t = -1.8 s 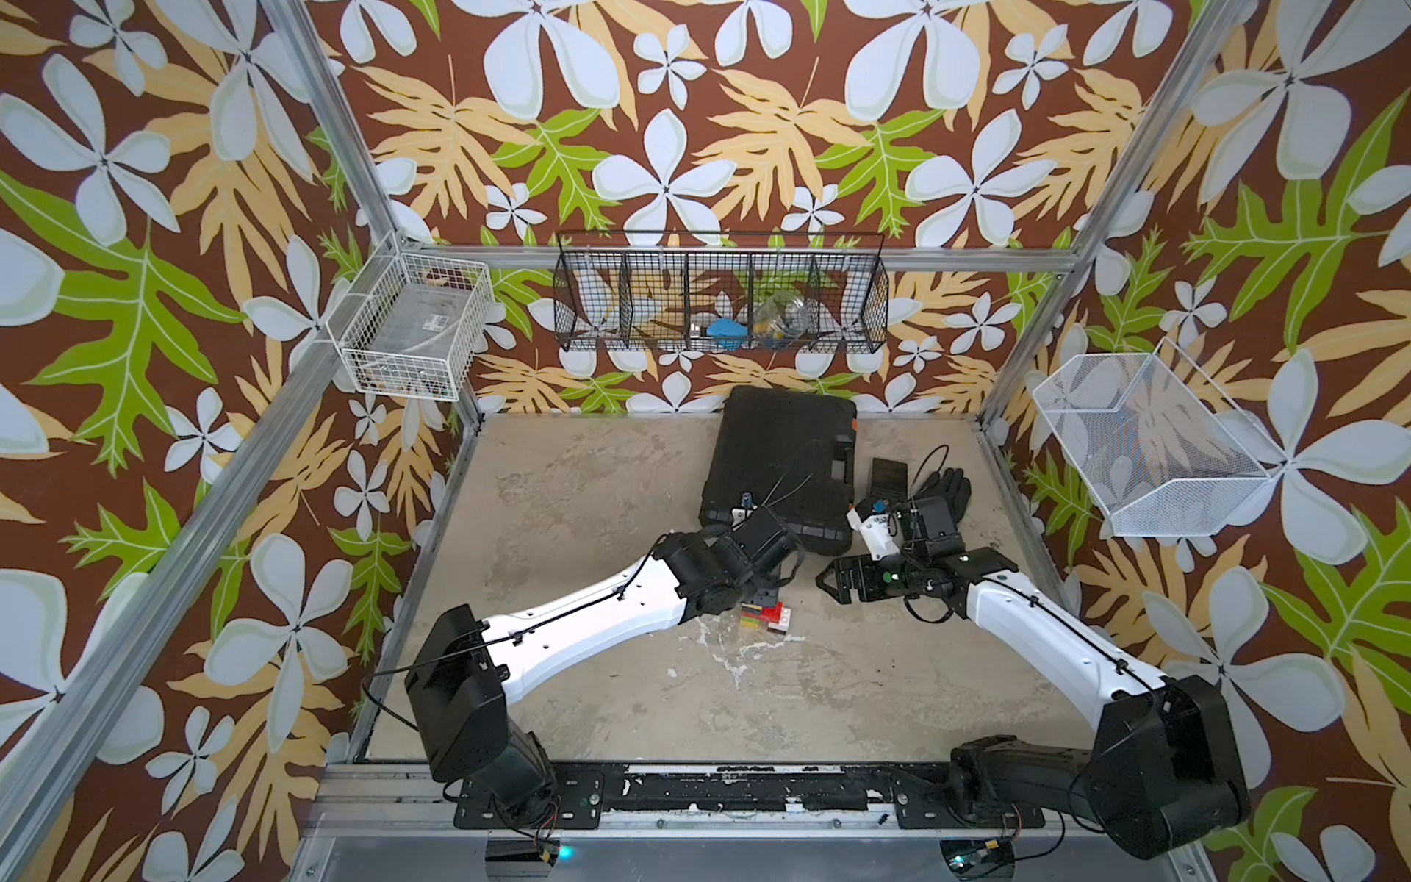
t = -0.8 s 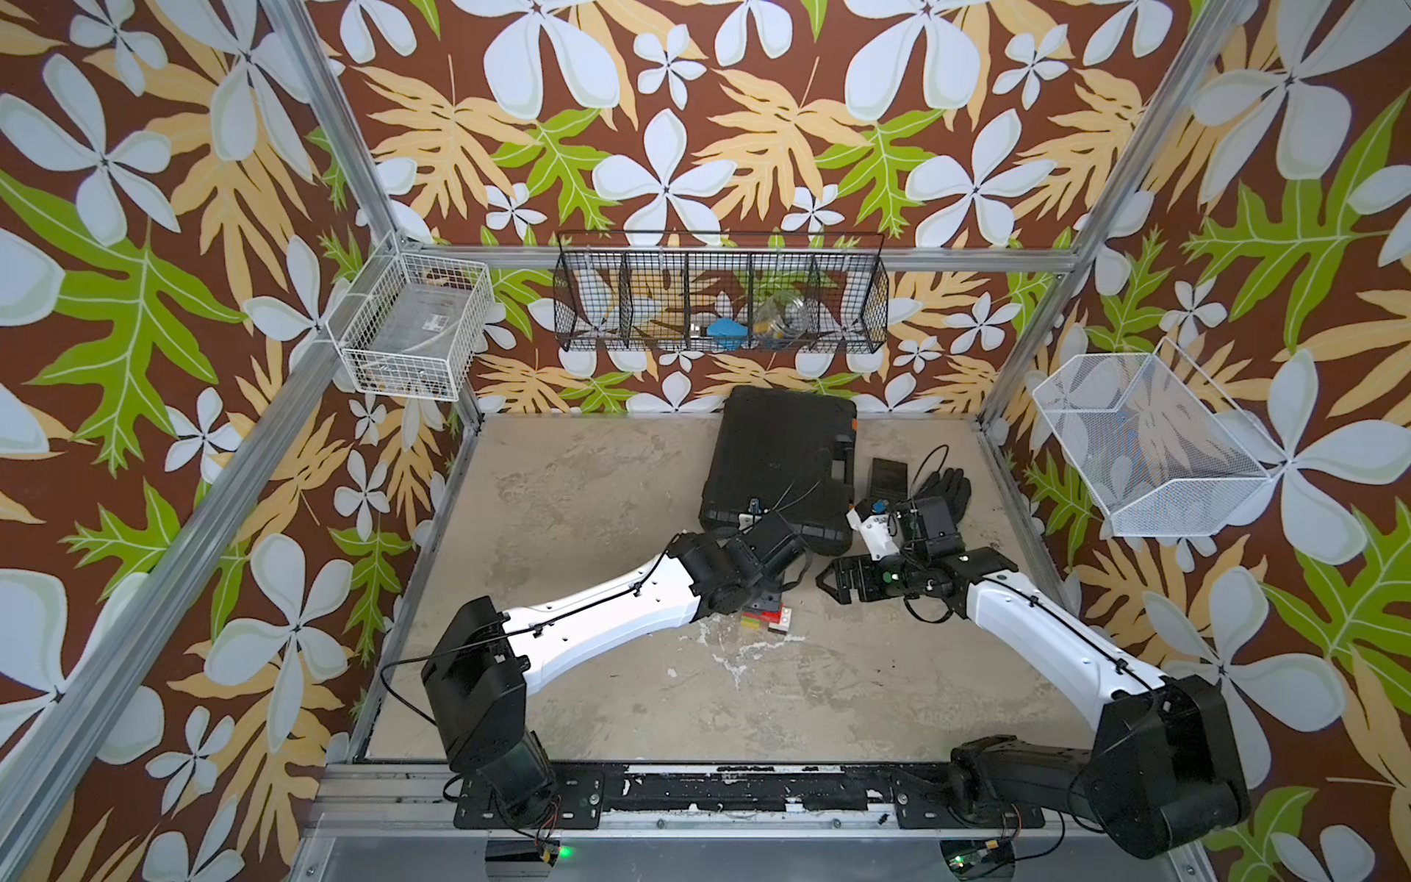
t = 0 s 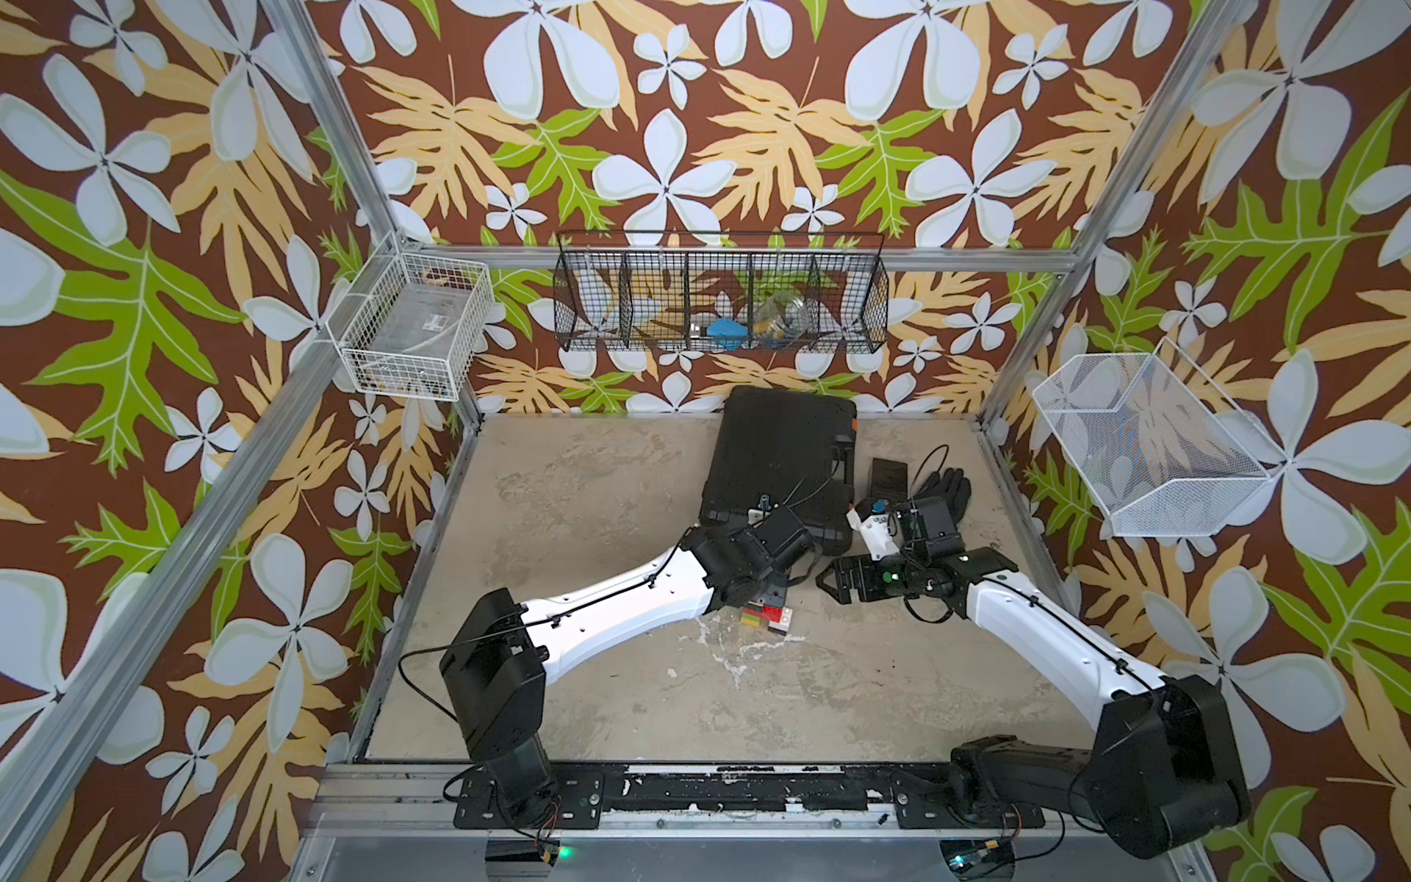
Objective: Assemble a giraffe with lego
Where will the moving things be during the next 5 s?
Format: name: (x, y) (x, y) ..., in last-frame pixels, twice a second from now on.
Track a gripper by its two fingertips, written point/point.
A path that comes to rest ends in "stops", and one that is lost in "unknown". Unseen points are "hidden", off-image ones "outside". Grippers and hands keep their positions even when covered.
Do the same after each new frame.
robot's left gripper: (751, 575)/(771, 580) (751, 582)/(770, 587) (754, 576)/(774, 581) (748, 576)/(776, 583) (748, 573)/(777, 581) (749, 558)/(785, 567) (707, 572)/(743, 577) (683, 581)/(718, 582) stops
robot's right gripper: (818, 581)/(860, 575) (819, 580)/(861, 574) (819, 580)/(861, 574) (820, 580)/(862, 575) (820, 580)/(863, 574) (820, 578)/(862, 572) (787, 561)/(826, 554) (765, 573)/(803, 564) stops

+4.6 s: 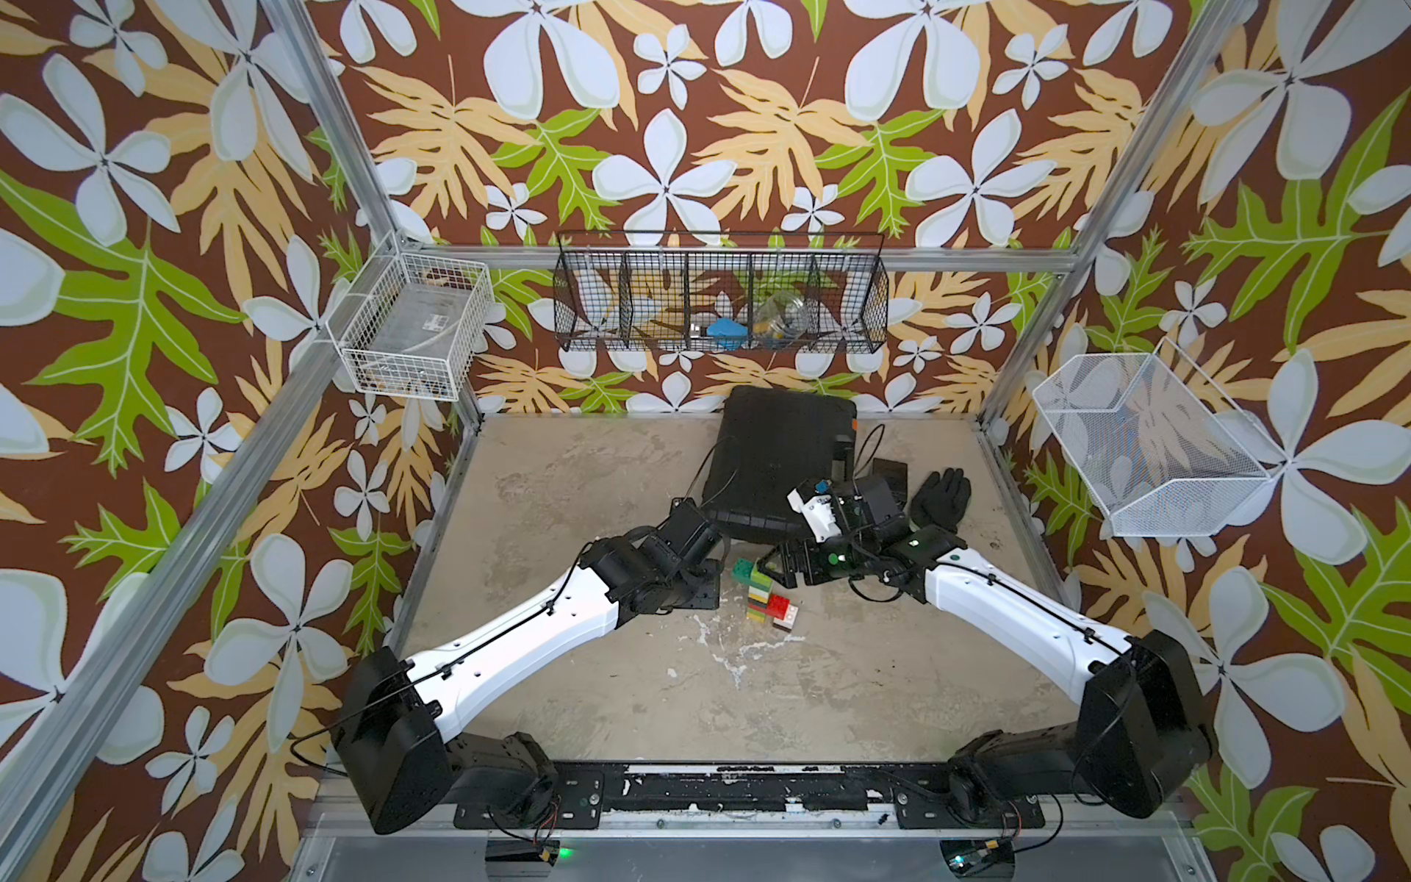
robot's left gripper: (683, 583)/(717, 584) (686, 581)/(720, 583) (682, 580)/(727, 582) (707, 624)/(754, 640) (727, 609)/(772, 626) (743, 596)/(788, 611) (741, 588)/(780, 598) (751, 581)/(780, 588) (757, 579)/(775, 583) (757, 561)/(777, 568) (731, 566)/(751, 577)
robot's right gripper: (760, 567)/(798, 559) (765, 567)/(802, 559) (769, 556)/(810, 549) (800, 549)/(842, 550) (810, 569)/(853, 571) (811, 581)/(854, 584) (817, 579)/(859, 583) (818, 583)/(860, 586) (818, 582)/(861, 585) (822, 573)/(864, 575) (842, 532)/(884, 539)

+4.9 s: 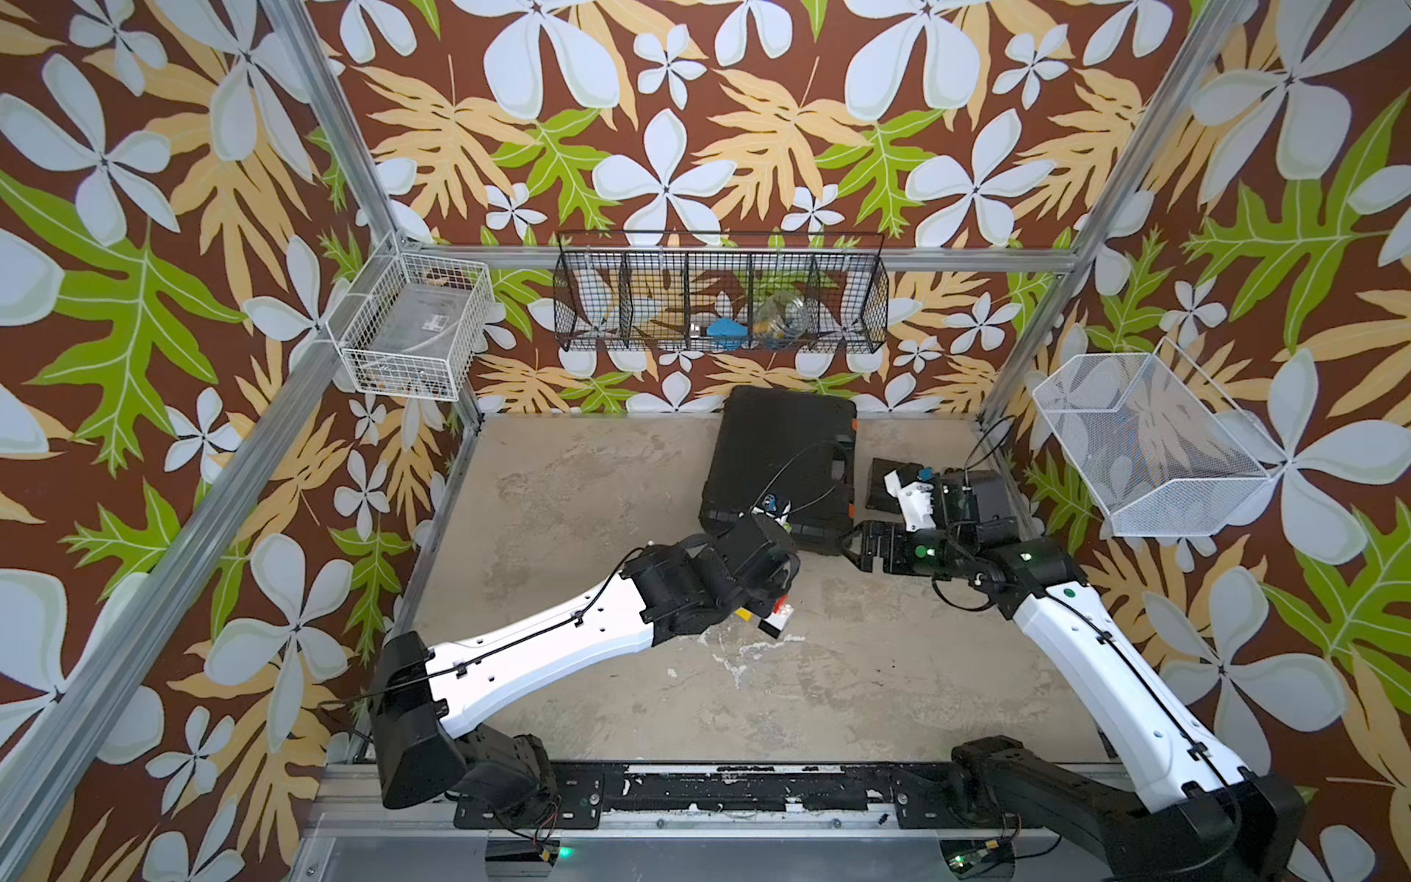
multicolored lego giraffe: (767, 600) (697, 653) (683, 666) (677, 679) (675, 685) stops
robot's left gripper: (752, 557)/(773, 568) (694, 622)/(711, 634) (682, 637)/(699, 649) (676, 654)/(693, 666) (677, 667)/(694, 678) (671, 676)/(688, 688) (662, 642)/(713, 674) (652, 548)/(712, 550) (561, 513)/(617, 503) (534, 547)/(589, 541) (530, 549)/(585, 542)
robot's right gripper: (836, 542)/(879, 547) (855, 532)/(893, 543) (852, 534)/(890, 543) (849, 530)/(886, 538) (850, 524)/(890, 529) (851, 518)/(893, 519) (855, 512)/(901, 511) (854, 524)/(900, 520) (885, 537)/(937, 537) stops

